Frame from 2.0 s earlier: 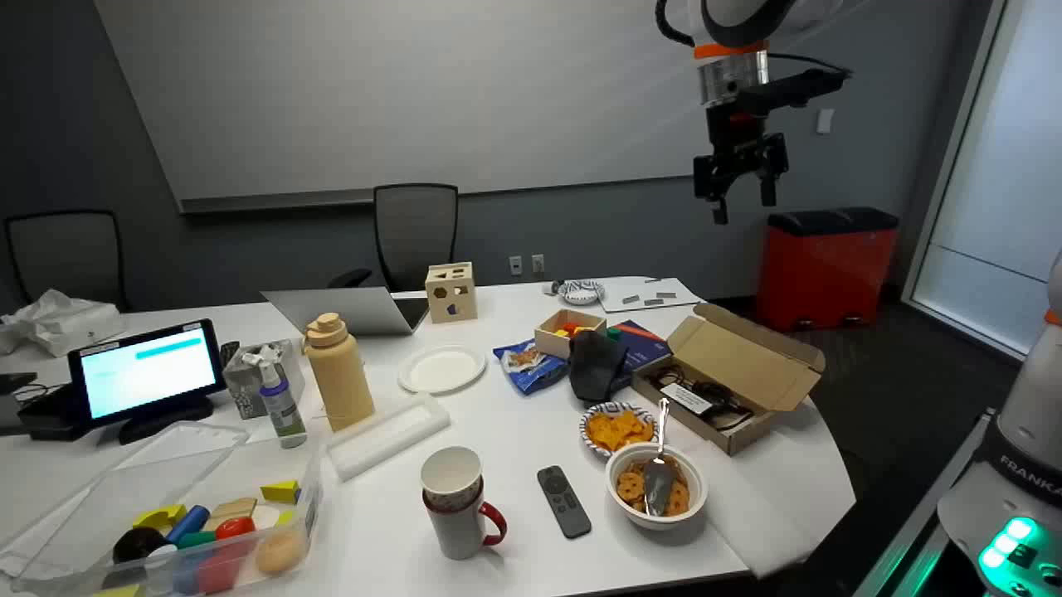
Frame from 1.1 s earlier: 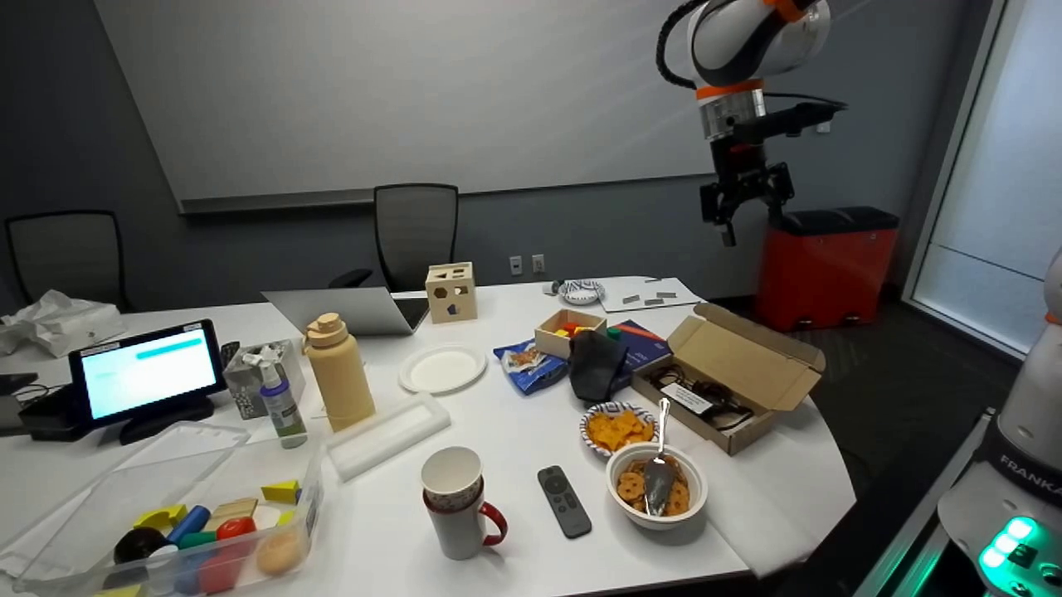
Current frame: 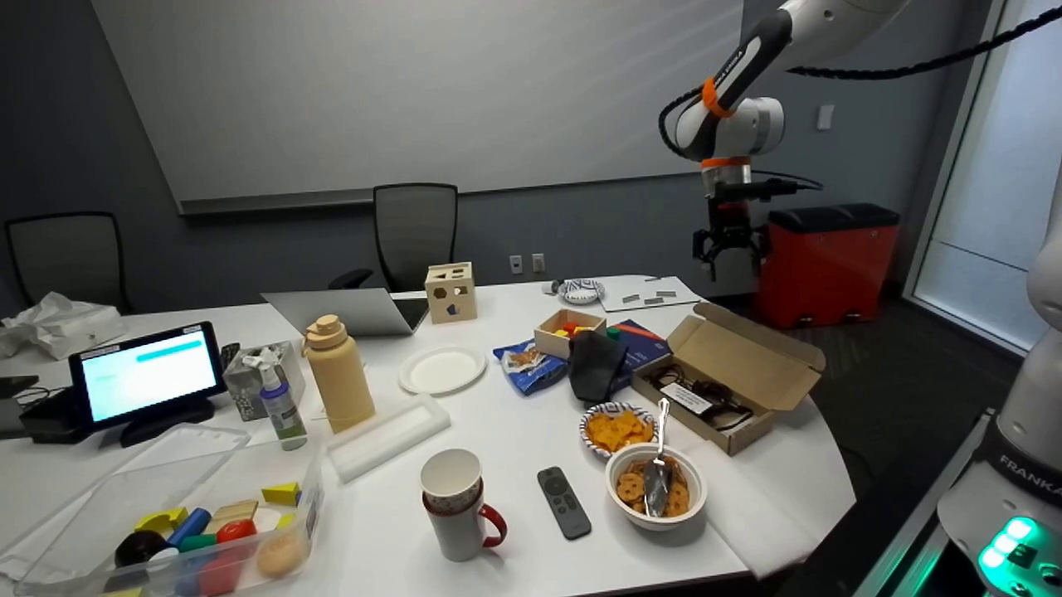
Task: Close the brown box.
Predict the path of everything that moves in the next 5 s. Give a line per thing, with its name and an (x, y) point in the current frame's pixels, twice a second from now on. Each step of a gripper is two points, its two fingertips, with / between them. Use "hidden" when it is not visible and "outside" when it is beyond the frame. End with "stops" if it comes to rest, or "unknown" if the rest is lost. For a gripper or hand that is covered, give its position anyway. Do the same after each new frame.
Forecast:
brown cardboard box: (727, 378) (727, 378) (727, 378) (727, 378) (726, 378) (724, 379) (722, 380) (714, 383) stops
gripper: (758, 278)/(716, 283) (755, 287)/(714, 291) (757, 298)/(719, 301) (757, 320)/(724, 321) (744, 332)/(731, 333) (738, 333)/(736, 333) (735, 338)/(733, 339) (720, 339)/(718, 340) (714, 330)/(712, 331) stops

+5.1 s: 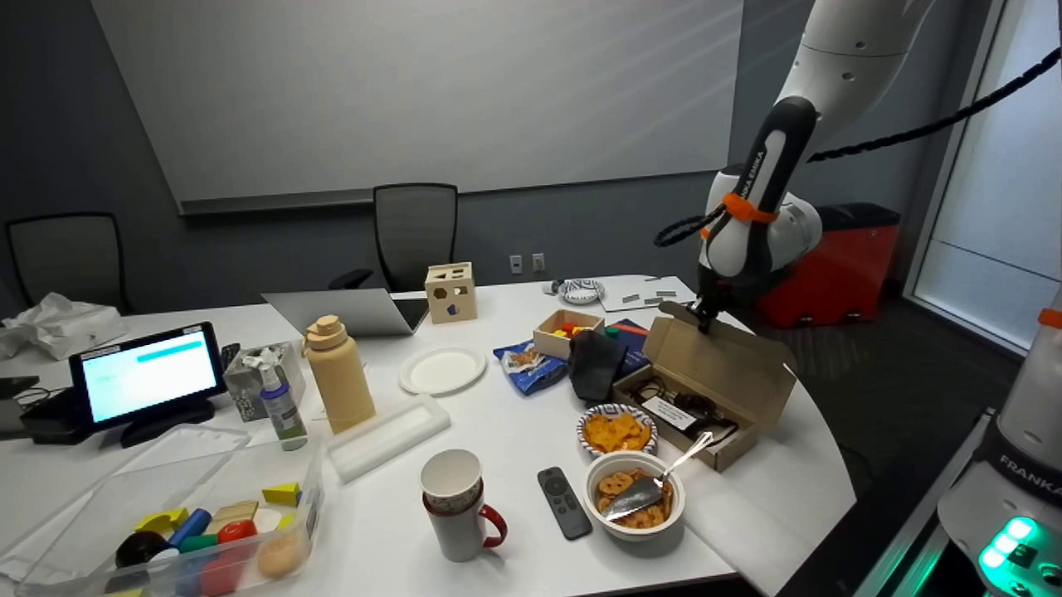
brown cardboard box: (705, 385) (703, 388) (701, 392) (694, 399) (694, 399) (699, 396) (694, 398) (686, 403) (676, 415) (672, 421) (672, 424)
white bowl of cookies: (636, 496) (634, 497) (632, 497) (632, 497) (632, 497) (632, 497) (632, 497) (621, 505) (605, 513) stops
metal serving spatula: (649, 483) (647, 483) (645, 484) (645, 484) (645, 484) (645, 484) (645, 484) (636, 492) (620, 501) stops
white paper towel: (737, 522) (735, 524) (733, 526) (733, 526) (733, 526) (733, 526) (733, 526) (727, 532) (716, 539) stops
gripper: (705, 331)/(703, 332) (700, 332)/(698, 334) (702, 343)/(688, 354) (695, 362)/(665, 378) (718, 363)/(685, 371) (724, 373)/(689, 374) (709, 376)/(671, 368) (700, 385)/(662, 374) (687, 394)/(651, 380) (680, 400)/(646, 385) (688, 419)/(657, 406)

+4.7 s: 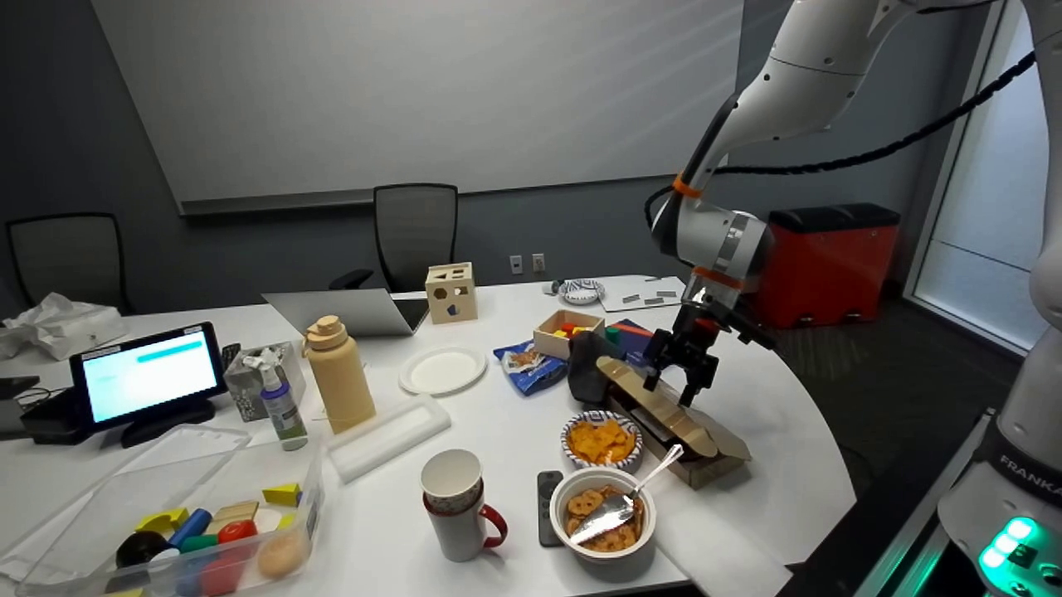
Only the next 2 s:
gripper: (683, 406)/(651, 393) (694, 432)/(663, 421) (699, 443)/(669, 435) (697, 431)/(667, 424) (685, 395)/(656, 389)

